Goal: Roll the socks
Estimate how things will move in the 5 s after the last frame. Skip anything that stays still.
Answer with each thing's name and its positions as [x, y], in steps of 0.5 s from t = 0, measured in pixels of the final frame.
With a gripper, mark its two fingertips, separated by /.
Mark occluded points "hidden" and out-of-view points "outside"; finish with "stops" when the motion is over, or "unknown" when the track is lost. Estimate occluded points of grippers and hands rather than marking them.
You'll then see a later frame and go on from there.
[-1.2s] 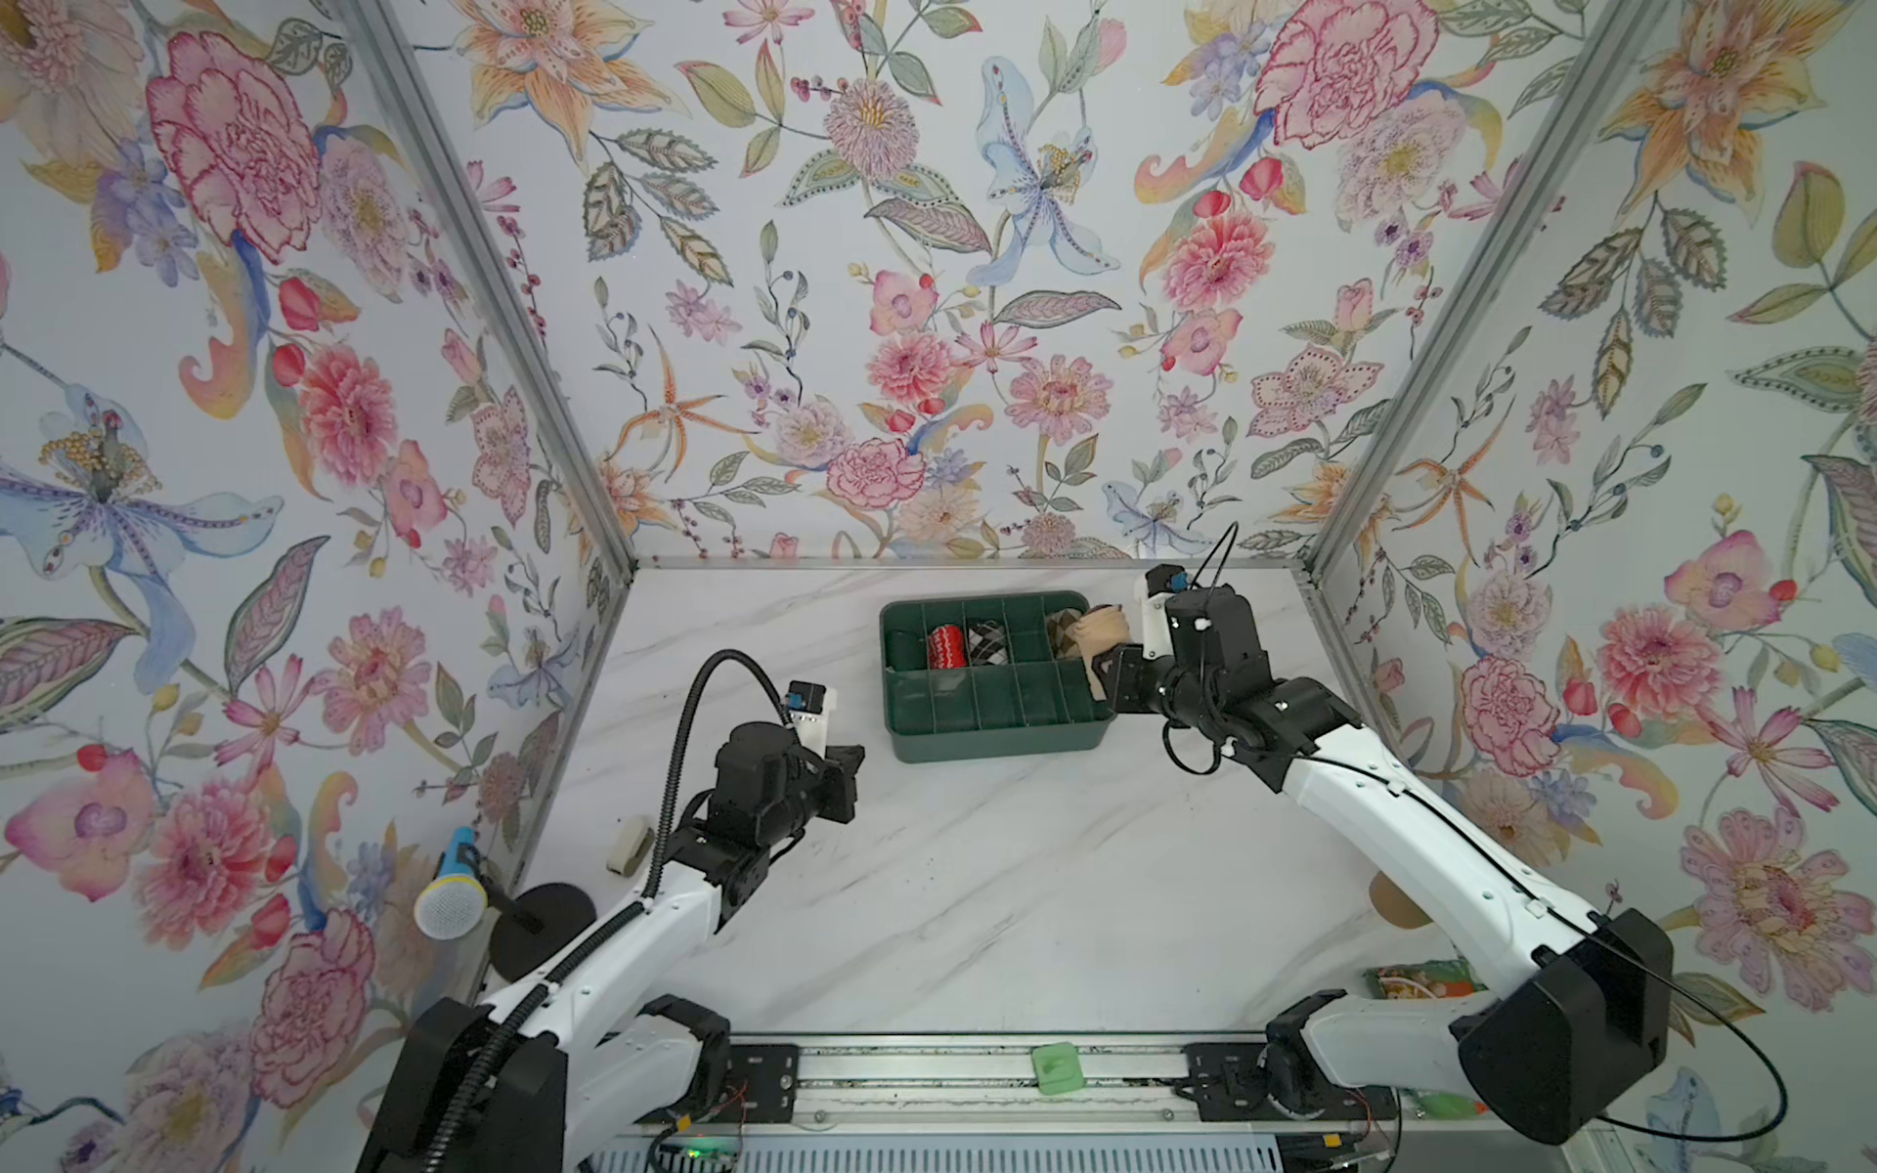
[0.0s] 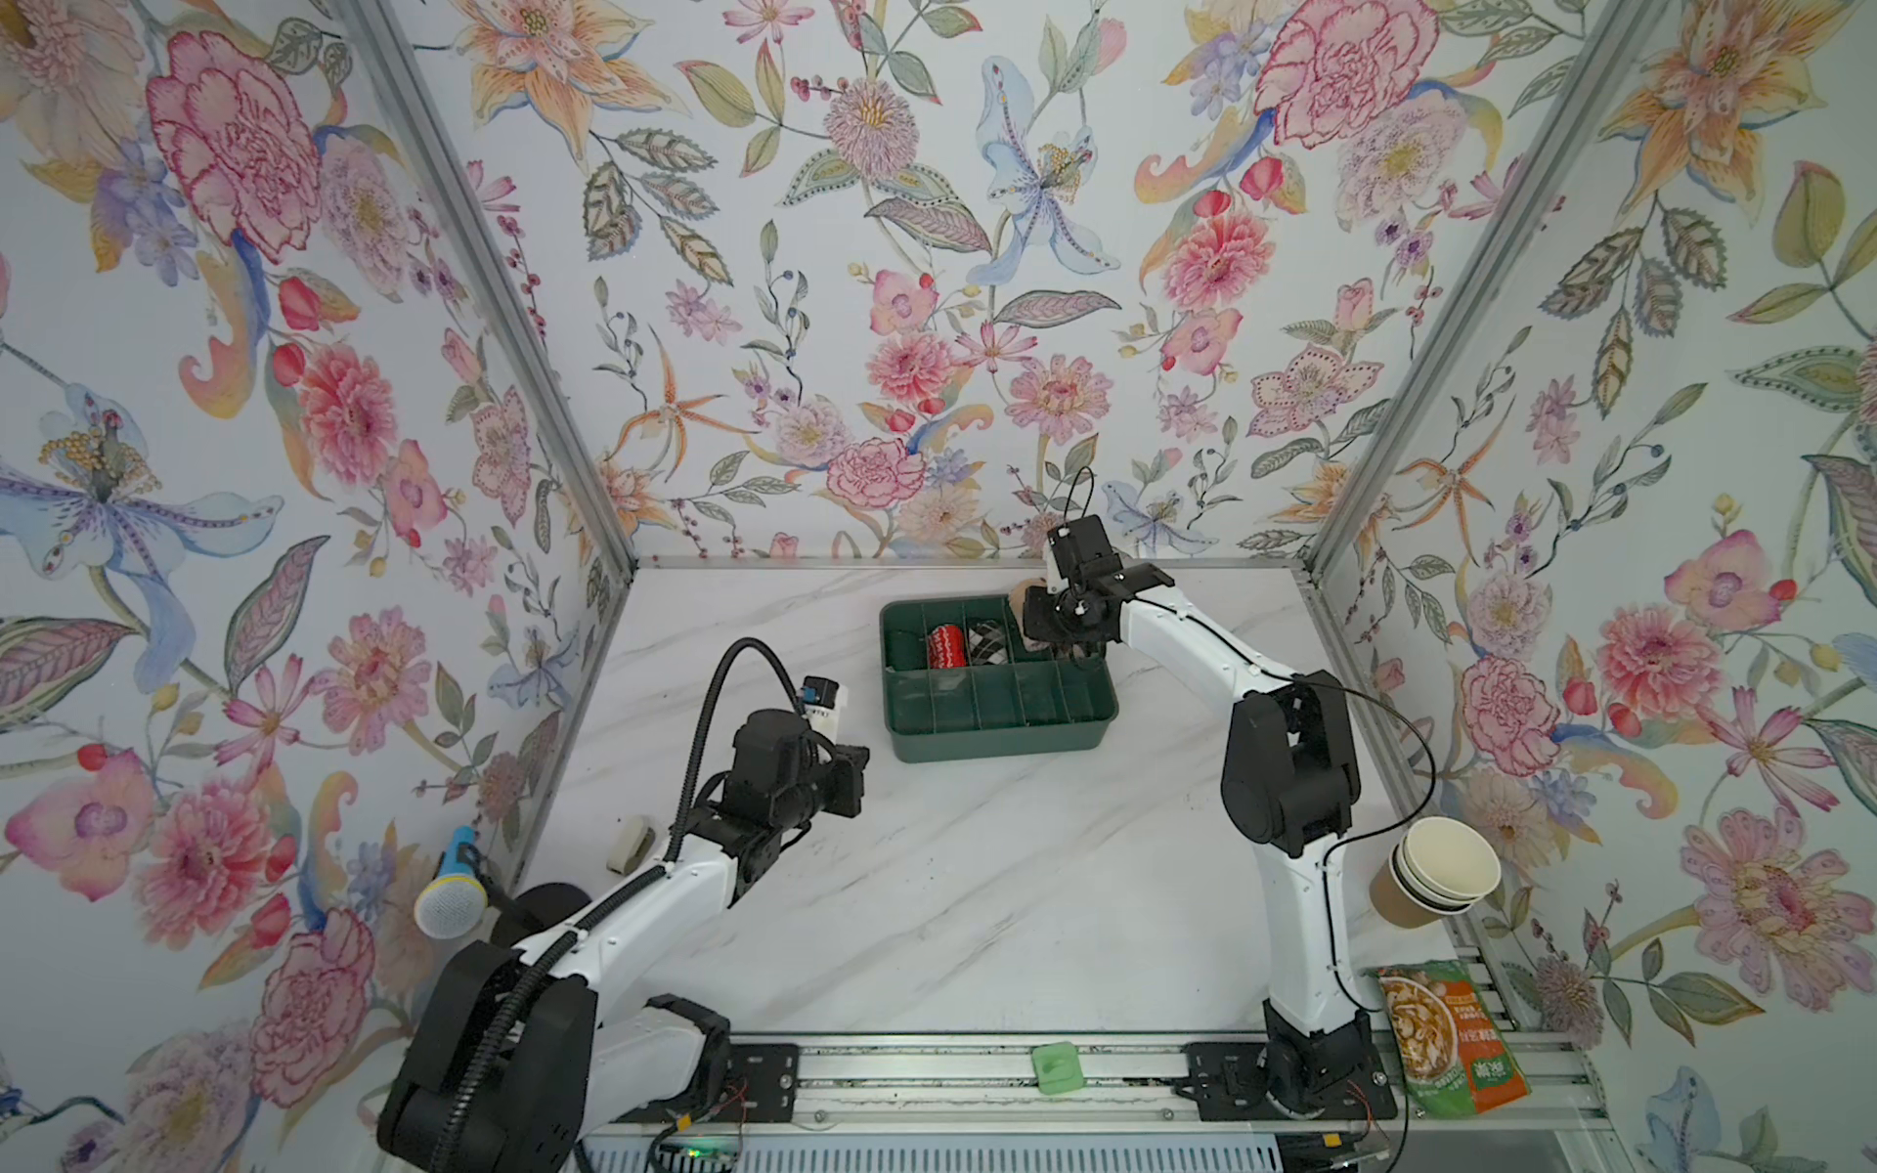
rolled tan socks: [1029, 610] [1027, 621] [1025, 632] [1026, 643] [1027, 680] [1024, 699] stops
green divided organizer tray: [997, 674] [997, 674] [997, 674] [999, 681] [1000, 721] [998, 742] stops
robot's left gripper: [865, 753]/[866, 753] [866, 751]/[867, 752] [866, 751]/[867, 751] [868, 749]/[870, 750] [869, 746]/[870, 746] [867, 746]/[870, 747] [863, 748]/[867, 749] [860, 748]/[865, 749] [848, 733]/[859, 735] [831, 729]/[867, 738] [730, 711]/[811, 712]
robot's right gripper: [1026, 621]/[1042, 623] [1024, 640]/[1040, 642] [1020, 644]/[1036, 645] [1018, 656]/[1034, 656] [1021, 695]/[1037, 693] [1016, 718]/[1039, 714] [1008, 712]/[1042, 707] [1008, 708]/[1045, 703] [1040, 673]/[1081, 669] [1123, 699]/[1196, 694] [1243, 722]/[1325, 744]

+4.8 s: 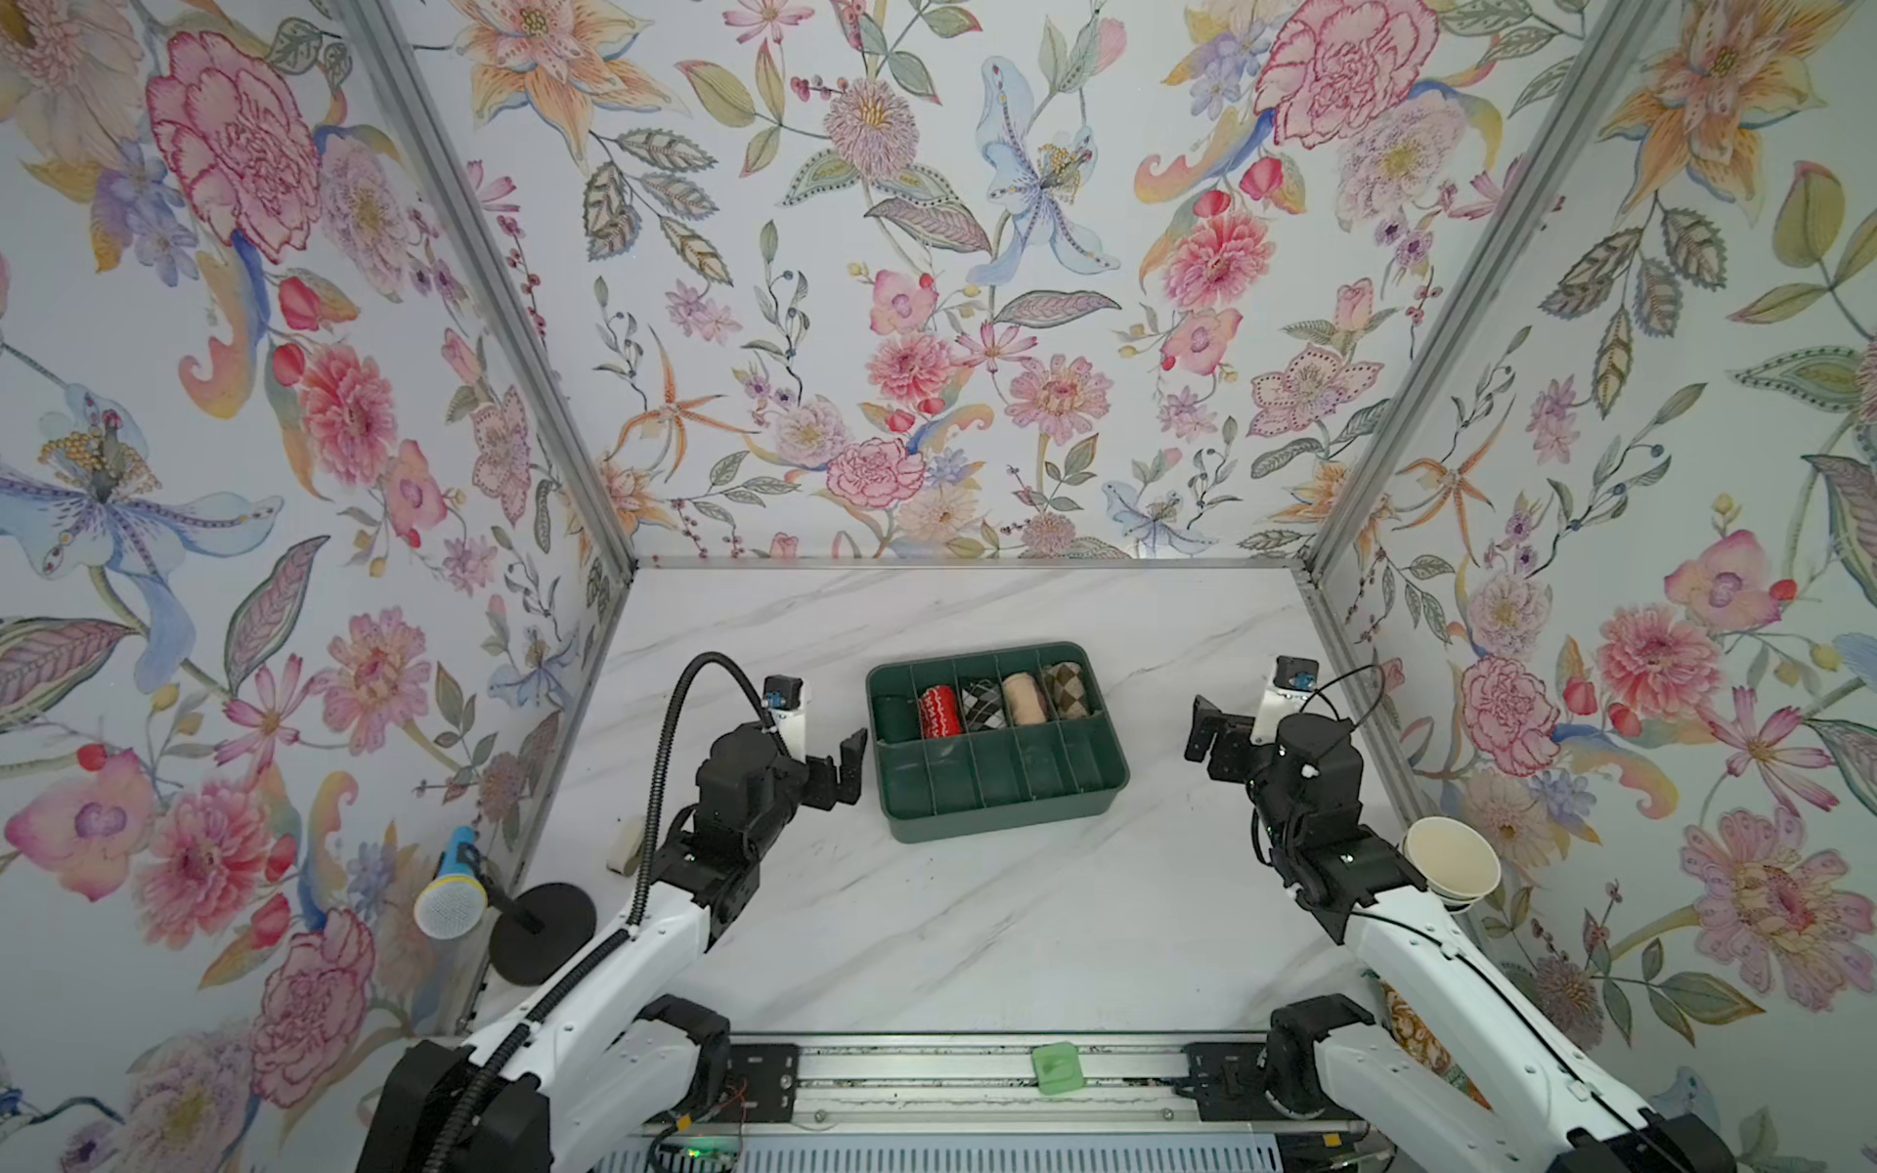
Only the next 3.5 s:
robot's left gripper: [789, 718]/[862, 732] [673, 738]/[753, 730] [654, 736]/[733, 722] [664, 745]/[743, 736] [668, 735]/[747, 727] stops
robot's right gripper: [1199, 700]/[1280, 710] [1259, 736]/[1338, 762] [1256, 726]/[1333, 752] [1238, 730]/[1314, 749] [1212, 721]/[1286, 731] stops

